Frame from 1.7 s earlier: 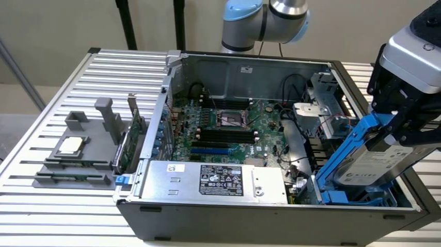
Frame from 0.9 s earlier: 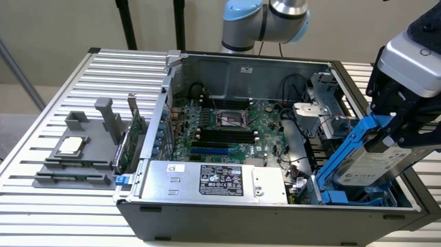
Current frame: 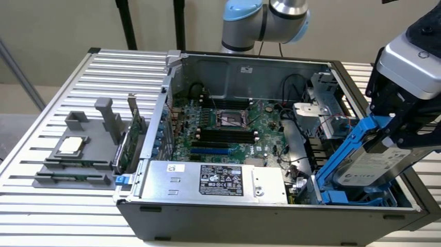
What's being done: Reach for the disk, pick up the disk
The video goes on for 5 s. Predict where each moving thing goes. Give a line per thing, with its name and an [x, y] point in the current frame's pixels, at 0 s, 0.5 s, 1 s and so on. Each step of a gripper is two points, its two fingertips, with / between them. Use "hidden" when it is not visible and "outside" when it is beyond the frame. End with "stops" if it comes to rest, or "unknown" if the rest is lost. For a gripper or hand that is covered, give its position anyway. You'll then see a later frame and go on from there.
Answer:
hard disk in blue caddy: [371, 156] [371, 156] [371, 156] [365, 172] [348, 185] [342, 190] stops

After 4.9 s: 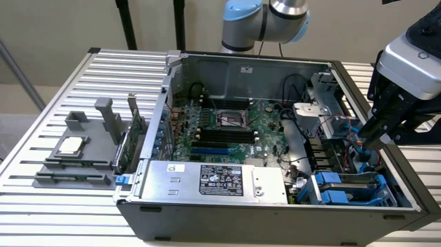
gripper: [371, 148]/[366, 138] [374, 147]/[369, 137] [377, 149]/[371, 140] [375, 154]/[369, 144] [372, 156]/[366, 147] [371, 157]/[366, 148] [373, 156]/[367, 146] [377, 155]/[371, 146] [379, 156]/[374, 147] [382, 158]/[376, 150] [381, 160]/[375, 152]

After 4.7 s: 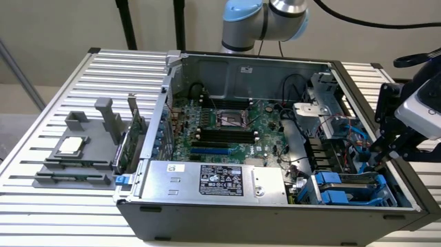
gripper: [381, 159]/[376, 151] [381, 162]/[375, 153] [380, 165]/[374, 157] [373, 166]/[367, 157] [370, 164]/[365, 155] [367, 159]/[366, 157] [366, 157]/[366, 157] [365, 156]/[364, 155] [367, 161]/[360, 149] [370, 164]/[358, 144] [368, 165]/[355, 145]

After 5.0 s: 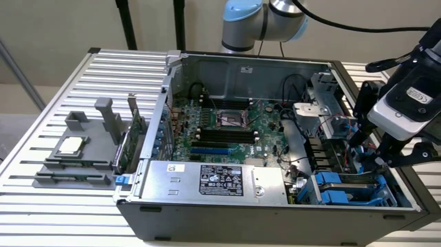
gripper: [368, 165]/[355, 145] [371, 162]/[358, 141] [383, 157]/[368, 137] [392, 158]/[377, 137] [399, 163]/[383, 142] [407, 176]/[390, 153] [405, 184]/[389, 160] [395, 187]/[379, 163] [386, 187]/[371, 163] [381, 184]/[366, 161] [376, 182]/[362, 160]

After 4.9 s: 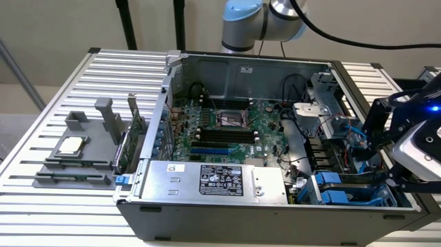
gripper: [377, 182]/[363, 160] [375, 181]/[361, 159] [380, 181]/[366, 159] [382, 181]/[367, 159] [382, 181]/[366, 160] [381, 182]/[365, 161] [379, 182]/[363, 161] [379, 180]/[363, 160] [378, 178]/[366, 162] [382, 178]/[369, 162] [380, 175]/[372, 165]

